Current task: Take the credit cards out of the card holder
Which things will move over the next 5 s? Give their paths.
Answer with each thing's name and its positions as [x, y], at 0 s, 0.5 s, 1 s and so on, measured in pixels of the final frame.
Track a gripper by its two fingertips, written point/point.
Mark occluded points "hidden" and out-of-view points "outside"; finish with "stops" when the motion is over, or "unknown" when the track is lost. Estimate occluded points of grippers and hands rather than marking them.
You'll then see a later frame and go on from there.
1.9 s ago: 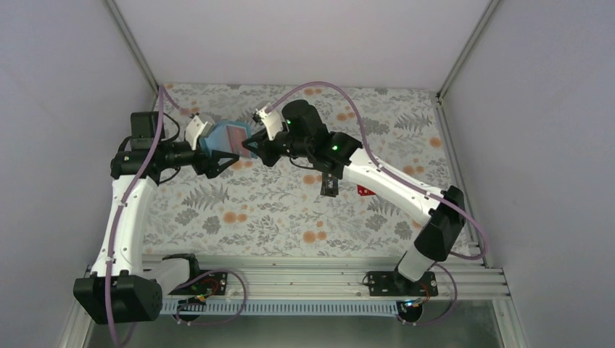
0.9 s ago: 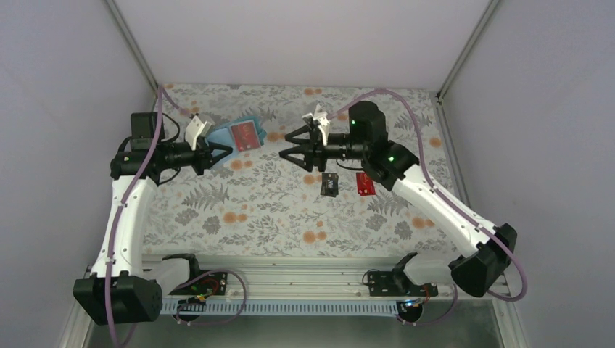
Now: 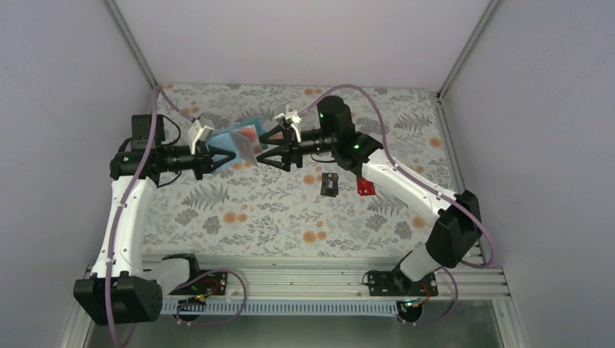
robot's right gripper: [257, 159]/[260, 141] [249, 160]/[253, 144] [276, 127]/[287, 117] [260, 170]/[267, 142] [258, 168]/[261, 144] [265, 163]/[267, 137] [266, 164]/[265, 140] [260, 166]/[259, 146] [253, 167]/[253, 154] [252, 154]/[254, 147] [263, 164]/[267, 140]

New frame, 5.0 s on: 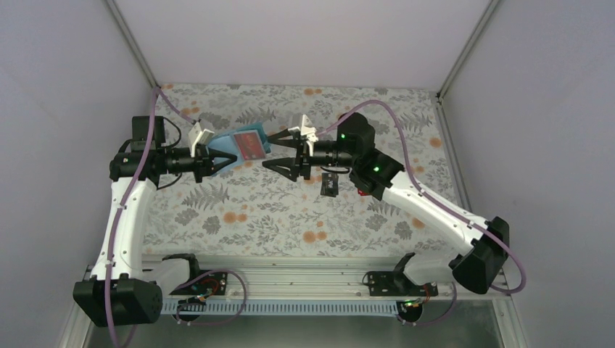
blue card holder: [238, 148] [237, 147] [236, 147] [236, 147] [233, 147] [236, 149] [245, 152] [255, 156] [263, 149] [271, 126] [271, 124]
red credit card: [250, 146] [247, 148] [243, 150] [244, 151] [239, 154] [241, 158] [249, 166] [256, 173] [262, 164] [270, 134] [270, 127]
white card with red circles: hidden hidden [248, 146] [249, 144] [248, 142] [250, 145] [259, 150] [268, 156] [273, 159] hidden hidden
robot's left gripper: [234, 155]/[235, 156] [234, 155]/[235, 156] [234, 156]/[235, 157] [234, 156]/[235, 157] [234, 156]/[235, 158] [235, 161]/[235, 162] [243, 165]/[244, 167] [254, 169]/[254, 171] [257, 169]/[257, 171] [254, 142]/[257, 175] [238, 133]/[254, 157]
robot's right gripper: [263, 164]/[267, 140] [257, 160]/[263, 141] [252, 161]/[257, 146] [256, 157]/[262, 144] [245, 153]/[262, 133] [239, 153]/[265, 127] [256, 157]/[276, 126] [277, 162]/[293, 129] [266, 169]/[268, 151] [278, 138]/[279, 136] [290, 132]/[292, 131]

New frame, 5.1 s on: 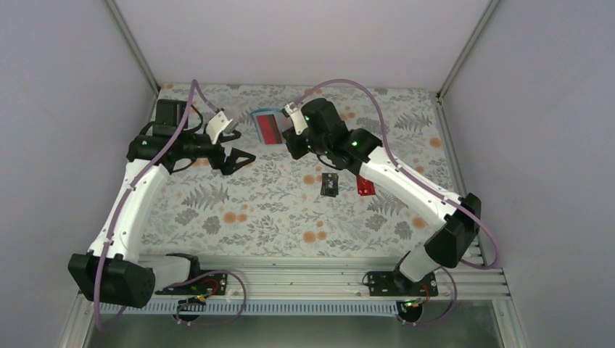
blue card holder: [270, 126] [262, 133] [259, 140] [257, 144] [255, 142] [254, 145] [254, 148] stops
red credit card: [268, 129] [258, 138] [254, 145] [251, 148] [249, 146] [249, 153] [249, 157] [251, 158] [254, 159] stops
white card with red circles: hidden [278, 132] [275, 138] [273, 143] [271, 141] [271, 141] [272, 143] stops
robot's left gripper: [240, 134]/[254, 157] [244, 139]/[253, 164] [249, 153]/[250, 159] [245, 154]/[246, 156] [243, 152]/[244, 154] [246, 165]/[247, 166] stops
robot's right gripper: [284, 134]/[286, 133] [274, 139]/[275, 137] [268, 147]/[269, 146] [287, 143]/[298, 126] [262, 162]/[262, 147] [263, 151]/[265, 142] [258, 158]/[258, 156] [261, 157]/[261, 156] [266, 157]/[265, 156] stops

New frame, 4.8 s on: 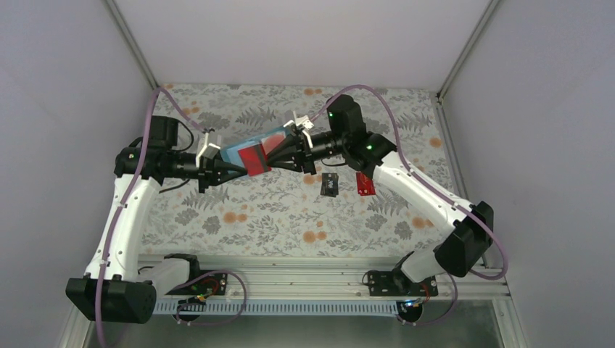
blue card holder: [257, 151] [256, 150] [250, 142] [236, 124] [234, 123] [235, 124] [236, 124] [244, 131] [250, 141] stops
red credit card: [255, 160] [264, 153] [290, 139] [342, 140] [369, 185] [371, 189] [366, 189] stops
white card with red circles: [275, 145] [276, 143] [268, 136] [248, 121] [246, 120] [247, 120] [248, 121] [257, 126] [267, 138] stops
robot's left gripper: [246, 168]/[246, 170] [246, 168]/[246, 169] [245, 161]/[245, 162] [224, 139]/[225, 140] [224, 140]/[226, 141] [225, 140]/[226, 141] [226, 140]/[227, 141] [232, 145]/[233, 146] [239, 155]/[239, 157] stops
robot's right gripper: [268, 163]/[267, 158] [268, 160]/[268, 159] [291, 141]/[292, 140] [356, 140]/[357, 140] [376, 179]/[377, 179] [371, 188]/[372, 188] [363, 190]/[365, 190] [331, 157]/[356, 153] [292, 145]/[297, 126] [282, 137]/[283, 131] [284, 136]/[287, 128]

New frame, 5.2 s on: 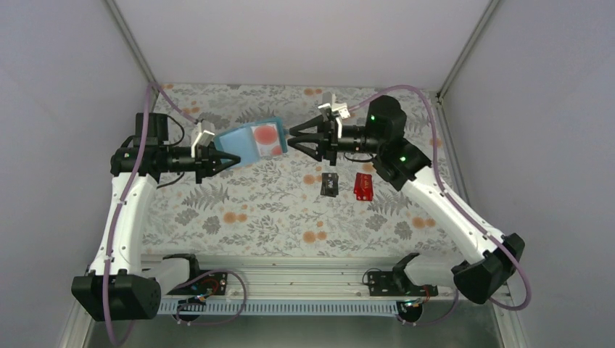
white card with red circles: [267, 139] [266, 138] [253, 143] [247, 146] [247, 148] [248, 150] [247, 153] stops
robot's left gripper: [239, 156]/[239, 158] [239, 156]/[239, 158] [239, 156]/[239, 158] [239, 156]/[239, 158] [239, 159]/[239, 160] [239, 161]/[239, 163] [239, 161]/[239, 163] [238, 159]/[239, 169] [239, 158]/[239, 181] [238, 165]/[238, 167] [239, 165]/[239, 167]
robot's right gripper: [288, 142]/[290, 132] [276, 143]/[278, 136] [265, 157]/[265, 149] [250, 157]/[251, 148] [253, 147]/[256, 139] [253, 152]/[258, 137] [250, 155]/[251, 150] [251, 155]/[252, 154] [254, 151]/[254, 150] [252, 164]/[251, 155] [254, 160]/[254, 156]

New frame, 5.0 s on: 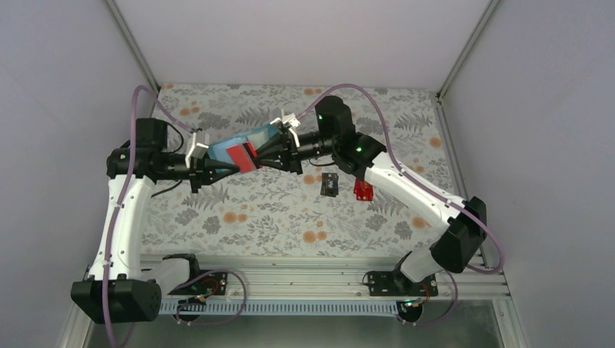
blue card holder: [245, 147] [256, 144] [251, 137] [244, 131] [238, 125] [242, 128] [247, 133] [260, 150] [272, 168] [285, 186] [290, 189]
white card with red circles: [244, 157] [257, 149] [294, 123] [312, 170] [329, 218] [331, 223] stops
robot's left gripper: [239, 165]/[239, 167] [241, 159]/[241, 161] [237, 152]/[238, 153] [224, 140]/[225, 141] [225, 140]/[226, 141] [226, 141]/[227, 141] [233, 146]/[233, 147] [241, 162]/[241, 163] [234, 146]/[244, 166] [212, 138]/[234, 151] [194, 130]/[221, 140]
robot's right gripper: [254, 160]/[254, 156] [268, 151]/[269, 150] [302, 128]/[302, 127] [330, 190]/[331, 190] [332, 227]/[333, 226] [324, 227]/[328, 226] [277, 187]/[306, 177] [277, 139]/[290, 118] [283, 137]/[284, 136] [296, 181]/[298, 181] [340, 120]/[360, 126]

